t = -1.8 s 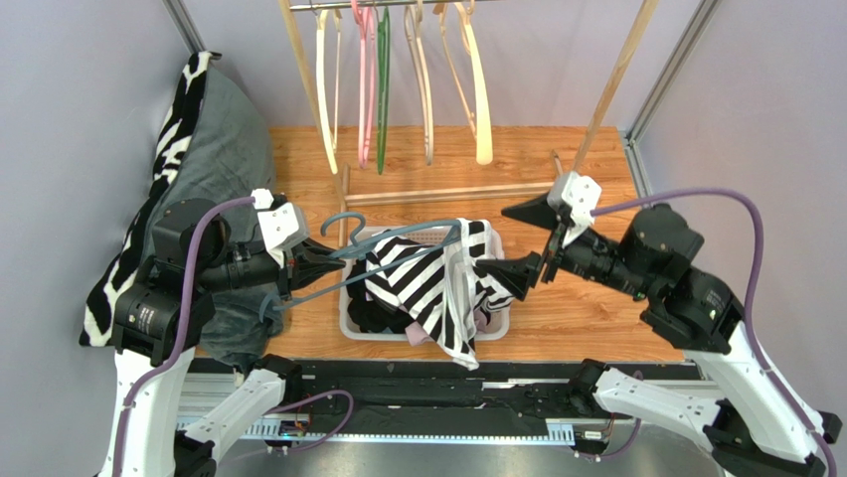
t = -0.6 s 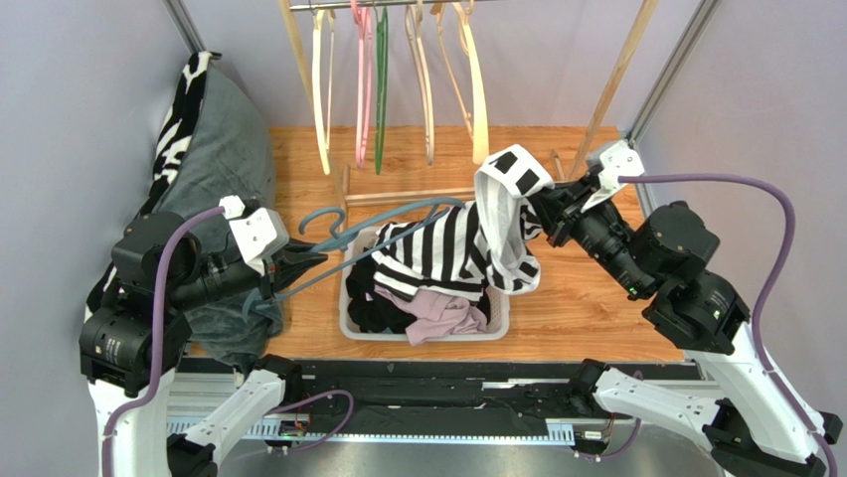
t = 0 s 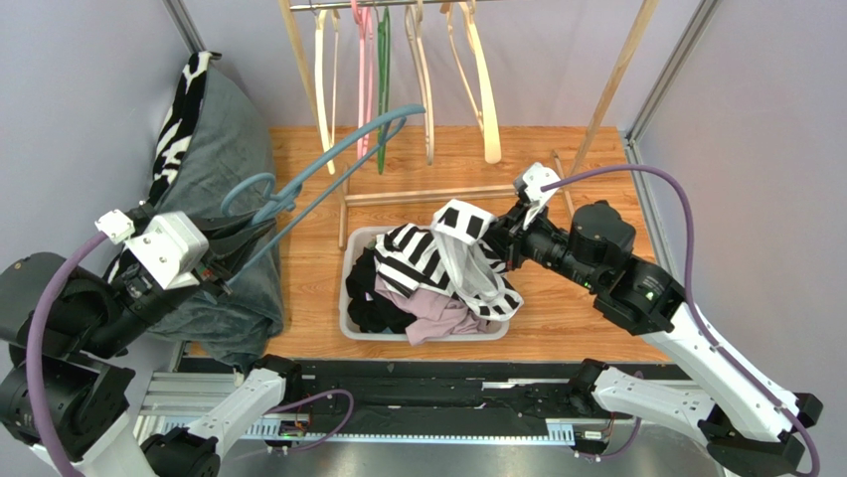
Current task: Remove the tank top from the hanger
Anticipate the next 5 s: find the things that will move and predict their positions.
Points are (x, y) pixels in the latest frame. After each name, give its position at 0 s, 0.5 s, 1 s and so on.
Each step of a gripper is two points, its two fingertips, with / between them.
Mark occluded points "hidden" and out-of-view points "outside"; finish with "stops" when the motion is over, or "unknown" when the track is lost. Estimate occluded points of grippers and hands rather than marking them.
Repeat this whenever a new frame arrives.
black and white striped tank top: (449, 260) (430, 279) (424, 281) (425, 285) (434, 291) (439, 292) (442, 291) (448, 290) stops
blue plastic hanger: (311, 189) (322, 175) (332, 182) (339, 186) (344, 193) (341, 200) (338, 206) (337, 215) (339, 219) (368, 247) (394, 274)
white laundry basket with clothes: (423, 283) (423, 283) (423, 283) (427, 285) (438, 291) (443, 292) stops
robot's left gripper: (273, 211)/(274, 213) (283, 194)/(285, 196) (291, 203)/(293, 205) (300, 203)/(301, 206) (304, 209)/(306, 211) (295, 214)/(296, 216) (295, 217)/(297, 219) (307, 224)/(308, 226) (312, 227)/(314, 229) (336, 244)/(337, 246) (367, 275)/(367, 278)
robot's right gripper: (474, 229)/(474, 228) (390, 249)/(390, 249) (395, 271)/(395, 271) (390, 281)/(390, 281) (393, 301)/(412, 285) (394, 281)/(408, 265) (386, 292)/(389, 289) (383, 281)/(408, 249) (422, 271)/(446, 225) (565, 263)/(592, 205) (470, 255)/(496, 197)

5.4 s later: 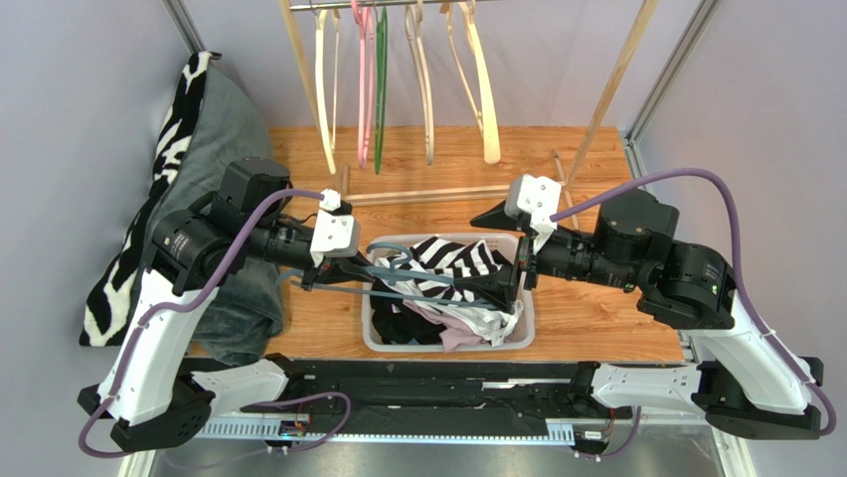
blue plastic hanger: (393, 279) (395, 279) (396, 280) (403, 271) (469, 207) (590, 122) (571, 128) (533, 109) (529, 74) (526, 58) (519, 54)
robot's left gripper: (375, 276)/(375, 279) (374, 271)/(373, 274) (373, 275)/(373, 277) (374, 245)/(369, 288) (270, 201)/(297, 247) (273, 190)/(303, 228) (271, 190)/(302, 228) (270, 197)/(301, 235) stops
robot's right gripper: (455, 279)/(471, 222) (452, 304)/(460, 266) (466, 305)/(468, 296) (474, 303)/(475, 300) (534, 265)/(535, 262) (628, 205)/(631, 203) (570, 188)/(574, 187) (544, 168)/(548, 168) (534, 120)/(537, 120) (538, 98)/(541, 98) (536, 89)/(539, 90)

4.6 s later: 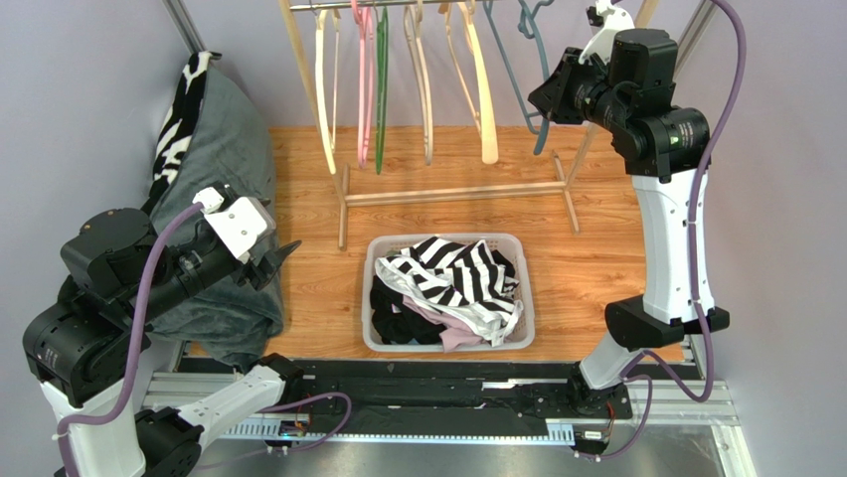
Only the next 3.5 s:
robot's left gripper: (273, 201)/(302, 239) (273, 201)/(302, 239) (273, 201)/(302, 239) (273, 201)/(303, 240) (274, 204)/(303, 242) (273, 209)/(302, 246) (278, 223)/(307, 259) (282, 221)/(316, 247)
robot's right gripper: (536, 96)/(539, 96) (533, 87)/(536, 88) (528, 90)/(530, 90) (536, 94)/(553, 94) (527, 109)/(574, 100) (486, 177)/(542, 149) (501, 246)/(549, 221) (521, 255)/(570, 239)

